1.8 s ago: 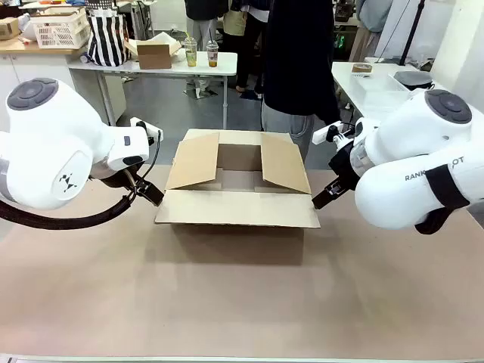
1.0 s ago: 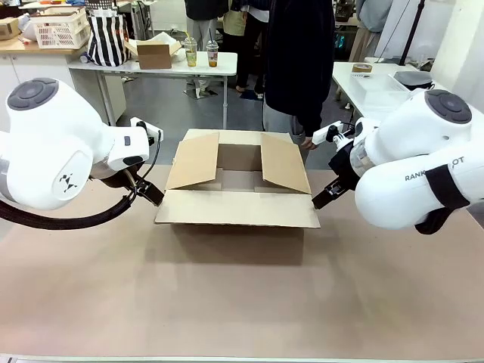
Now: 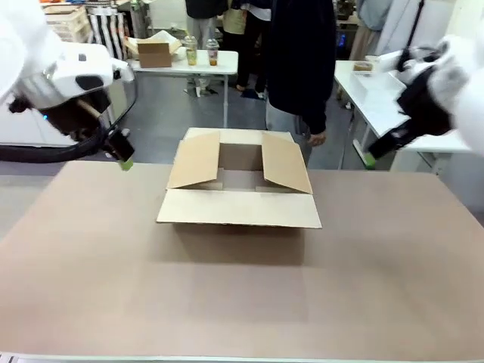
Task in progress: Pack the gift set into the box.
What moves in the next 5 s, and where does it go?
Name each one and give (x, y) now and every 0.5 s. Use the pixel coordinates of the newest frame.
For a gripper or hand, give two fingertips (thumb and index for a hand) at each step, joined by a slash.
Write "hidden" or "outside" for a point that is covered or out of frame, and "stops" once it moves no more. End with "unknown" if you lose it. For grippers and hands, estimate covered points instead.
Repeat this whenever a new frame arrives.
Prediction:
grey pouch with black zipper: (414, 79) (414, 79) (414, 79) (414, 79) (414, 79) (414, 79) (414, 79) (414, 79) (414, 79) (414, 79) (416, 67)
small white case: hidden hidden hidden hidden (418, 95) (420, 62) (401, 50) (383, 58) (377, 73) (370, 87) (366, 93)
hand on the left: (308, 141)/(313, 146) (306, 141)/(312, 146) (348, 122)/(354, 126) (390, 103)/(396, 106) (423, 87)/(430, 90) (417, 58)/(425, 65) (397, 48)/(405, 56) (384, 57)/(391, 64) (382, 69)/(389, 77) (381, 82)/(387, 91) (384, 82)/(390, 88)
hand on the right: outside outside outside outside outside outside outside (382, 49)/(388, 48) (392, 59)/(400, 56) (403, 69)/(413, 64) (406, 59)/(415, 55)
robot's left gripper: (126, 168)/(93, 152) (132, 164)/(100, 150) (102, 123)/(103, 135) (68, 97)/(92, 128) (71, 102)/(90, 129) (71, 104)/(90, 130) (195, 120)/(166, 129) (228, 144)/(193, 135) (237, 162)/(204, 154) (236, 158)/(201, 152) (239, 164)/(206, 164)
robot's right gripper: (398, 145)/(366, 160) (398, 135)/(367, 149) (399, 160)/(384, 134) (423, 148)/(423, 104) (419, 153)/(414, 113) stops

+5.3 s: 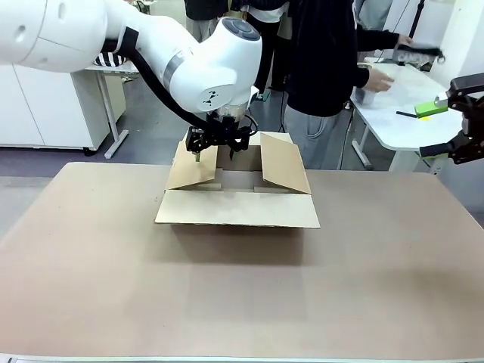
grey pouch with black zipper: (417, 54) (401, 60) (387, 68) (383, 85) (382, 90) hidden hidden (382, 90) (383, 90) hidden hidden
hand on the left: (387, 78)/(394, 81) outside outside outside (392, 82)/(398, 85) (407, 99)/(415, 101) (391, 103)/(398, 107) (380, 83)/(386, 88) (380, 85)/(386, 88) outside outside
hand on the right: (405, 45)/(413, 42) (400, 49)/(407, 45) (396, 56)/(401, 52) (392, 74)/(399, 77) outside outside outside outside outside outside outside
robot's left gripper: (233, 160)/(201, 160) (217, 160)/(185, 156) (214, 153)/(182, 149) (196, 142)/(162, 138) (176, 140)/(141, 141) (167, 139)/(133, 146) (153, 140)/(122, 153) stops
robot's right gripper: (420, 153)/(416, 113) (420, 153)/(416, 113) (420, 153)/(416, 113) (420, 153)/(416, 113) (420, 154)/(416, 113) (420, 154)/(416, 113) (420, 154)/(416, 113) (420, 154)/(416, 113) (406, 139)/(386, 111) (336, 142)/(301, 144) (329, 156)/(294, 161)

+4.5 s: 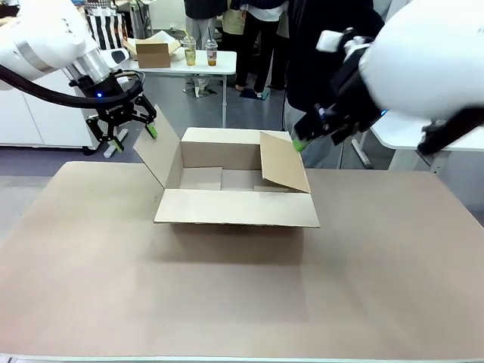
robot's right gripper: (336, 142)/(301, 144) (329, 156)/(294, 161) (314, 161)/(275, 167) (276, 156)/(243, 162) (289, 157)/(257, 167) (318, 143)/(283, 152) (346, 140)/(307, 145) (371, 148)/(331, 152) stops

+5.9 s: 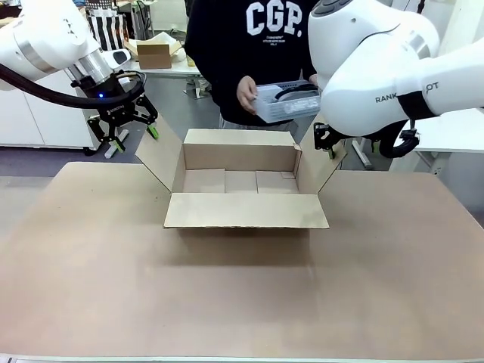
white plastic CAMPUS basket: (288, 101) (271, 101) (244, 129) (243, 166) (242, 174) (241, 179) stops
grey pouch with black zipper: (298, 99) (277, 96) (252, 127) (250, 168) (250, 180) (250, 187) stops
small white case: (268, 97) (247, 91) (223, 114) (219, 154) (219, 163) (219, 169) stops
hand on the left: (256, 94)/(254, 108) (227, 88)/(225, 104) (196, 113)/(188, 123) (192, 152)/(184, 157) (193, 165)/(185, 170) (197, 161)/(189, 167) (209, 117)/(204, 127) outside outside outside outside
hand on the right: (312, 81)/(318, 90) (310, 85)/(317, 92) (293, 115)/(304, 119) (290, 152)/(301, 157) (289, 165)/(300, 171) (291, 165)/(299, 171) (298, 138)/(302, 144) outside outside outside (312, 157)/(316, 167)
robot's left gripper: (156, 138)/(125, 150) (156, 138)/(125, 150) (156, 138)/(125, 150) (156, 138)/(125, 150) (156, 138)/(125, 150) (156, 138)/(125, 150) (156, 138)/(125, 150) (156, 138)/(125, 150) (156, 138)/(125, 150) (162, 134)/(133, 148) (115, 58)/(113, 102)
robot's right gripper: (373, 151)/(333, 156) (373, 151)/(333, 156) (373, 151)/(333, 156) (373, 151)/(333, 156) (373, 151)/(333, 156) (373, 151)/(333, 156) (373, 151)/(333, 156) (373, 151)/(333, 156) (373, 151)/(333, 156) (364, 150)/(325, 153) (368, 122)/(336, 98)

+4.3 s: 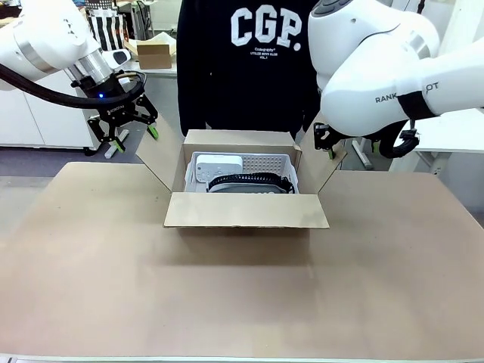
brown cardboard box: (243, 184) (243, 184) (243, 184) (243, 184) (243, 184) (243, 184) (243, 185) (243, 186) (244, 186) (244, 186) (245, 194)
hand on the left: outside outside (177, 154)/(173, 164) (178, 157)/(160, 162) (183, 156)/(165, 161) (194, 157)/(178, 165) (221, 176)/(206, 190) (249, 195)/(235, 216) (249, 188)/(237, 213) (242, 174)/(232, 203) (235, 168)/(221, 194)
hand on the right: outside (307, 157)/(309, 166) (321, 157)/(326, 169) (307, 156)/(321, 160) (298, 155)/(309, 159) (287, 154)/(294, 160) (270, 149)/(277, 159) (252, 143)/(260, 158) (250, 146)/(259, 158) (251, 151)/(263, 160) (255, 153)/(264, 163)
robot's left gripper: (156, 138)/(125, 150) (158, 90)/(139, 119) (65, 53)/(77, 103) (52, 77)/(59, 124) (57, 72)/(66, 119) stops
robot's right gripper: (373, 151)/(333, 156) (353, 127)/(315, 116) (389, 133)/(377, 91) (459, 129)/(462, 80) (437, 129)/(440, 79) (442, 129)/(444, 80) stops

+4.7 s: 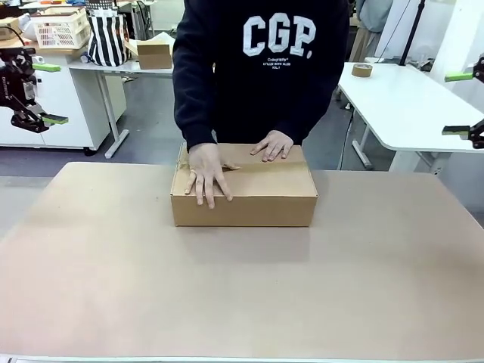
brown cardboard box: (244, 186) (246, 199) (249, 212) (251, 218) stops
hand on the left: (239, 168)/(230, 200) (233, 168)/(216, 191) (226, 169)/(202, 182) (223, 169)/(195, 179) (223, 169)/(195, 180) (222, 170)/(195, 179) (219, 170)/(196, 177) stops
hand on the right: (252, 153)/(264, 160) (257, 153)/(264, 164) (261, 153)/(264, 169) (262, 154)/(266, 170) stops
robot's left gripper: (56, 72)/(65, 119) (56, 72)/(65, 119) (56, 72)/(65, 119) (56, 72)/(65, 119) (56, 72)/(65, 119) (56, 72)/(65, 119) (57, 73)/(66, 120) (137, 104)/(134, 129) (159, 105)/(156, 123) (196, 112)/(189, 106) (200, 124)/(196, 96)
robot's right gripper: (442, 129)/(445, 80) (442, 129)/(445, 80) (442, 129)/(445, 80) (442, 129)/(445, 80) (442, 129)/(445, 80) (442, 129)/(445, 80) (441, 130)/(444, 80) (342, 140)/(338, 106) (314, 172)/(313, 150) (292, 180)/(303, 186) (298, 134)/(302, 156)

